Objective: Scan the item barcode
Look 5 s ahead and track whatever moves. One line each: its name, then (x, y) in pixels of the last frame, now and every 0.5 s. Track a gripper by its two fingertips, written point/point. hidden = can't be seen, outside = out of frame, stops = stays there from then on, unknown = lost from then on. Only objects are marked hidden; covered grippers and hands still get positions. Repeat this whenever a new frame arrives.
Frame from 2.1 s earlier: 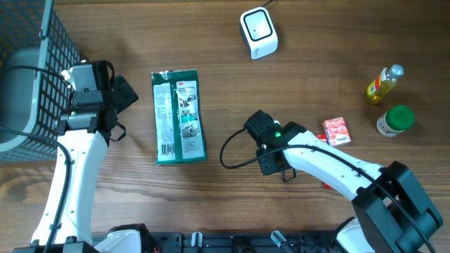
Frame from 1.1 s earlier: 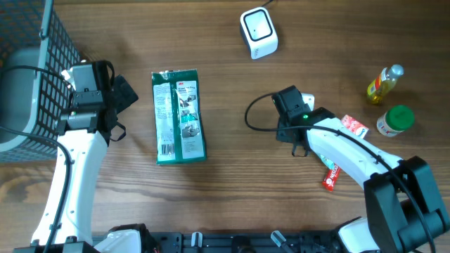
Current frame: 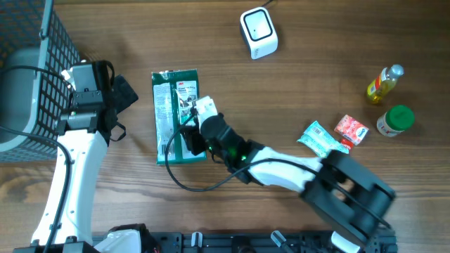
green 3M gloves package: (179, 117) (179, 117) (179, 117) (181, 118) (190, 126) (195, 130) (197, 131) (197, 131) (197, 131) (201, 131) (205, 132)
robot's left gripper: (91, 110)/(122, 89) (91, 110)/(122, 89) (91, 110)/(122, 89) (91, 110)/(122, 89) (91, 110)/(122, 89) (91, 110)/(122, 89) (101, 95)/(131, 75) (164, 115)/(164, 115) (176, 132)/(176, 132) (181, 137)/(181, 137) (183, 136)/(183, 136)
robot's right gripper: (180, 128)/(194, 121) (180, 131)/(191, 125) (179, 137)/(189, 130) (182, 140)/(192, 135) (201, 149)/(211, 146) (207, 137)/(221, 133) (227, 132)/(242, 130) (229, 133)/(243, 129) (234, 132)/(248, 129) (225, 140)/(238, 137) (215, 146)/(223, 144)

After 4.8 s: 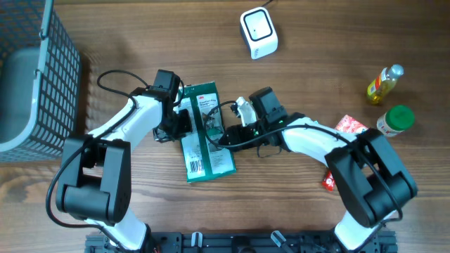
green 3M gloves package: (205, 131) (204, 133) (204, 133) (203, 132) (203, 130) (204, 129) (200, 94) (193, 37) (196, 9) (221, 0) (232, 3)
robot's left gripper: (183, 136)/(183, 136) (183, 136)/(183, 136) (183, 135)/(183, 135) (183, 135)/(183, 135) (171, 126)/(171, 126) (137, 115)/(150, 108) (124, 120)/(153, 104) stops
robot's right gripper: (219, 144)/(230, 141) (211, 147)/(217, 146) (206, 150)/(212, 149) (201, 153)/(206, 152) (205, 151)/(205, 151) (207, 150)/(208, 150) (212, 118)/(212, 117) (233, 62)/(233, 62) (238, 33)/(238, 32) (243, 15)/(243, 14) outside

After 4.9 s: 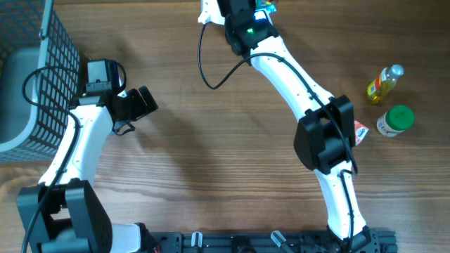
green 3M gloves package: (232, 1) (231, 8) (229, 13) (224, 10) (230, 43) (245, 113) (244, 128) (243, 132) stops
robot's right gripper: (241, 1)/(241, 0) (245, 18)/(245, 17) (247, 25)/(247, 24) (241, 27)/(241, 27) (248, 47)/(249, 46) (257, 134)/(266, 121) (251, 124)/(276, 107) (244, 112)/(272, 100) (239, 100)/(266, 88) (238, 92)/(267, 79) (267, 61)/(309, 40)

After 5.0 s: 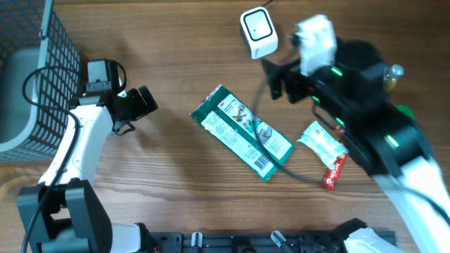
robot's left gripper: (124, 120)/(153, 103) (124, 120)/(153, 103) (124, 120)/(153, 103) (124, 120)/(153, 103) (124, 120)/(153, 103) (124, 120)/(153, 103) (124, 120)/(153, 103) (95, 100)/(129, 82) (84, 133)/(125, 125) (76, 128)/(116, 130) (92, 123)/(128, 125)
robot's right gripper: (267, 61)/(309, 40) (360, 105)/(427, 84) (362, 138)/(432, 127) (328, 129)/(374, 118) (314, 134)/(351, 126) stops

